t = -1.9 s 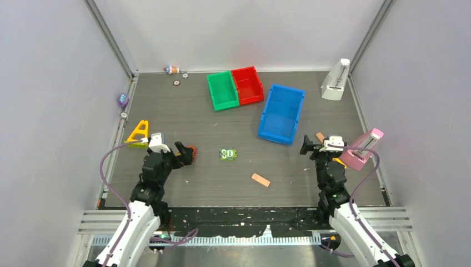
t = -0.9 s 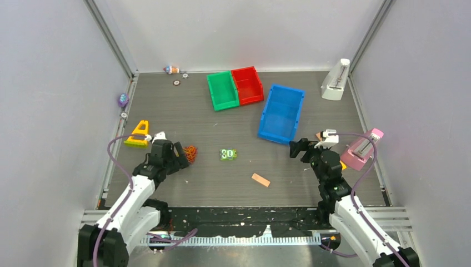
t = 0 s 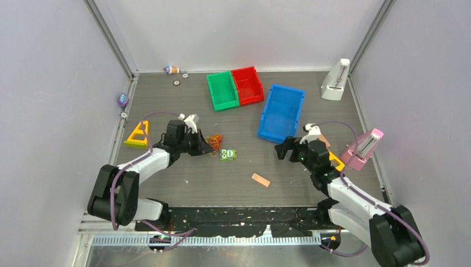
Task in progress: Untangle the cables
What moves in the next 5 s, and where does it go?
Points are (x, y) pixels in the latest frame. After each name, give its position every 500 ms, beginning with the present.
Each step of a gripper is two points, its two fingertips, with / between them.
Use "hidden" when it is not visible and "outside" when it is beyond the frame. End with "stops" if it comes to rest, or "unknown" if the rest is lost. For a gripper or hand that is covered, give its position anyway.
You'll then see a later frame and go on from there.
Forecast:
orange cable: (215, 142) (228, 137) (230, 140) (232, 143) (233, 147) (236, 151) (233, 149) (222, 140) (230, 145) (240, 143) (250, 134)
orange cable: (215, 142) (228, 137) (230, 140) (232, 143) (233, 147) (235, 151) (232, 149) (222, 140) (230, 145) (238, 143) (249, 134)
yellow cable: (213, 143) (225, 137) (226, 140) (228, 143) (229, 147) (231, 151) (228, 149) (218, 140) (225, 144) (230, 141) (232, 132)
purple cable: (213, 142) (226, 138) (228, 141) (230, 144) (231, 148) (233, 151) (230, 150) (220, 141) (227, 145) (234, 144) (244, 138)
robot's left gripper: (212, 149)/(212, 149) (224, 145)/(224, 145) (225, 148)/(226, 148) (226, 152)/(226, 152) (228, 154)/(228, 154) (229, 159)/(230, 159) (234, 158)/(234, 159) (217, 148)/(217, 148) (227, 155)/(228, 156) (217, 148)/(217, 148) (190, 145)/(208, 145)
robot's right gripper: (275, 146)/(293, 146) (255, 127)/(272, 122) (253, 140)/(268, 134) (257, 134)/(275, 130) (248, 146)/(262, 137) (244, 149)/(256, 139) (238, 152)/(243, 146) (254, 137)/(255, 137) (237, 156)/(248, 143) (248, 143)/(249, 142) (256, 138)/(257, 137)

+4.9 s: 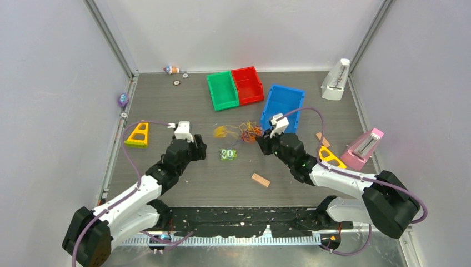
orange cable: (252, 133) (242, 142) (235, 148) (234, 142) (237, 135) (242, 137) (242, 145) (245, 155) (244, 158) stops
orange cable: (250, 133) (241, 141) (234, 148) (232, 142) (229, 136) (231, 139) (235, 147) (240, 154) stops
yellow cable: (233, 131) (232, 139) (231, 145) (226, 141) (217, 137) (213, 138) (222, 144) (230, 152) (228, 146) (228, 140) (230, 144)
purple cable: (245, 136) (237, 148) (230, 158) (227, 151) (224, 141) (225, 141) (228, 149) (234, 156) (233, 154) stops
robot's left gripper: (193, 144)/(205, 144) (214, 149)/(229, 157) (230, 155)/(231, 156) (231, 155)/(231, 156) (202, 144)/(203, 144) (193, 145)/(194, 145) (214, 151)/(215, 152) (226, 155)/(226, 156) (211, 148)/(212, 148) (196, 145)/(198, 145) (201, 145)/(217, 151)
robot's right gripper: (257, 137)/(259, 137) (242, 151)/(243, 150) (233, 161)/(239, 150) (238, 151)/(239, 150) (259, 134)/(261, 134) (272, 133)/(273, 133) (244, 148)/(258, 137) (234, 161)/(242, 147) (246, 141)/(247, 141) (262, 136)/(263, 136) (252, 143)/(252, 142)

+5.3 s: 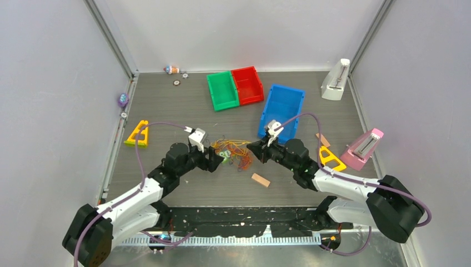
orange cable: (241, 156) (241, 157) (241, 158) (240, 158) (238, 159) (234, 156) (228, 146) (223, 139) stops
orange cable: (238, 155) (238, 155) (238, 156) (230, 154) (227, 155) (230, 152) (226, 144) (221, 139) stops
yellow cable: (230, 146) (228, 147) (231, 149) (224, 143) (220, 138) (222, 135) (219, 134) (218, 134) (220, 136) (221, 136) (214, 133)
purple cable: (230, 153) (230, 153) (231, 155) (222, 156) (225, 156) (230, 154) (228, 153) (225, 151) (221, 153) (211, 152) (207, 151)
robot's left gripper: (210, 150)/(223, 157) (214, 147)/(225, 156) (226, 153)/(230, 156) (209, 145)/(209, 145) (205, 146)/(207, 147) (219, 145)/(234, 155) (228, 151)/(229, 151) (226, 148)/(227, 149) (224, 148)/(229, 151) (226, 146)/(227, 147) (223, 143)/(224, 143)
robot's right gripper: (248, 145)/(248, 145) (243, 148)/(243, 147) (233, 158)/(234, 155) (235, 153)/(248, 140) (239, 153)/(240, 152) (226, 145)/(226, 144) (222, 144)/(230, 135) (223, 144)/(226, 139) (227, 140)/(228, 140) (224, 145)/(233, 135) (223, 151)/(232, 138)

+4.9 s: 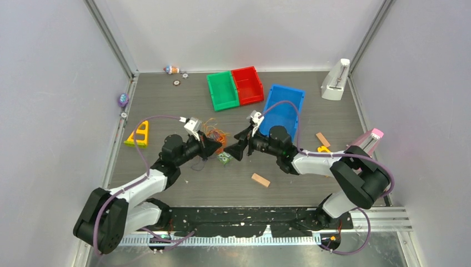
orange cable: (219, 140) (224, 142) (222, 136) (224, 135) (222, 141) (221, 141) (219, 142) (225, 137) (273, 134) (330, 128) (378, 132)
orange cable: (218, 139) (223, 141) (218, 137) (211, 138) (211, 142) (211, 143) (211, 144) (211, 141) (218, 143) (210, 144) (205, 141)
yellow cable: (213, 133) (220, 136) (214, 138) (208, 137) (204, 140) (201, 141) (199, 142) (197, 143) (204, 142) (194, 142) (192, 140)
purple cable: (206, 150) (213, 156) (211, 153) (203, 151) (202, 154) (204, 156) (205, 159) (197, 163) (193, 161) stops
robot's left gripper: (221, 143)/(221, 143) (227, 143)/(227, 143) (206, 138)/(206, 138) (180, 142)/(180, 141) (180, 145)/(181, 144) (186, 142)/(204, 143) (196, 141)/(209, 141) (195, 146)/(196, 146) (183, 145)/(184, 145) (173, 146)/(174, 145) (178, 145)/(179, 145)
robot's right gripper: (224, 149)/(233, 137) (224, 149)/(226, 145) (232, 135)/(233, 134) (251, 130)/(254, 130) (256, 131)/(260, 130) (236, 135)/(250, 129) (233, 138)/(236, 136) (252, 130)/(253, 130) (319, 121)/(320, 122) (394, 115)/(395, 115) (367, 104)/(368, 104)

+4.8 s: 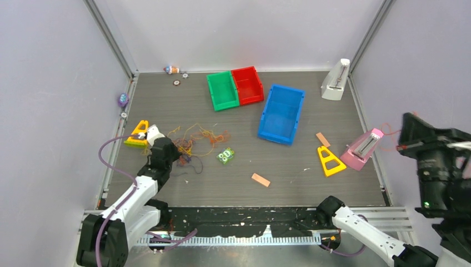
orange cable: (394, 134) (342, 127) (295, 117) (281, 105) (290, 108) (289, 95) (288, 81) (283, 101) (279, 120) (279, 118) (279, 115)
yellow cable: (191, 140) (195, 140) (199, 140) stops
purple cable: (188, 160) (192, 160) (195, 161) (195, 161) (195, 161) (195, 161) (195, 161) (197, 161) stops
robot's left gripper: (174, 147)/(175, 147) (185, 142)/(185, 142) (189, 144)/(190, 144) (190, 144)/(191, 144) (190, 144)/(191, 144) (190, 145)/(191, 145) stops
robot's right gripper: (403, 111)/(404, 111) (337, 94)/(338, 94) (300, 78)/(301, 78) (295, 69)/(296, 69) (297, 76)/(298, 76) (302, 52)/(303, 52) (302, 41)/(303, 41) (288, 84)/(298, 85) (262, 112)/(281, 108) (223, 143)/(235, 133) (226, 141)/(238, 132)

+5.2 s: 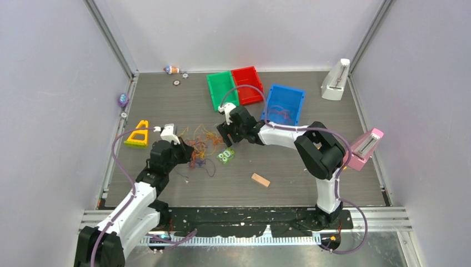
orange cable: (208, 143) (210, 143) (211, 139) (214, 140) (218, 147) (219, 150) (220, 148) (222, 140) (227, 131) (238, 120) (258, 101)
yellow cable: (200, 142) (198, 142) (190, 144) (192, 144) (195, 149) (194, 153) (196, 153) (198, 152) (199, 151) (201, 149) (204, 146)
purple cable: (199, 163) (195, 164) (182, 160) (183, 161) stops
robot's left gripper: (192, 148)/(193, 148) (188, 147)/(189, 147) (167, 148)/(168, 148) (172, 150)/(177, 149) (187, 145)/(203, 146) (203, 136)/(217, 139) (191, 140)/(206, 141) (189, 139)/(203, 139) (198, 139)/(214, 142) (206, 139)/(210, 139) (199, 143)/(199, 143)
robot's right gripper: (224, 141)/(236, 131) (232, 140)/(233, 139) (249, 125)/(249, 125) (248, 128)/(249, 128) (237, 133)/(238, 131) (235, 131)/(245, 126) (236, 136)/(244, 133) (242, 132)/(243, 131) (243, 105)/(243, 104) (248, 98)/(249, 98) (317, 59)/(319, 59)

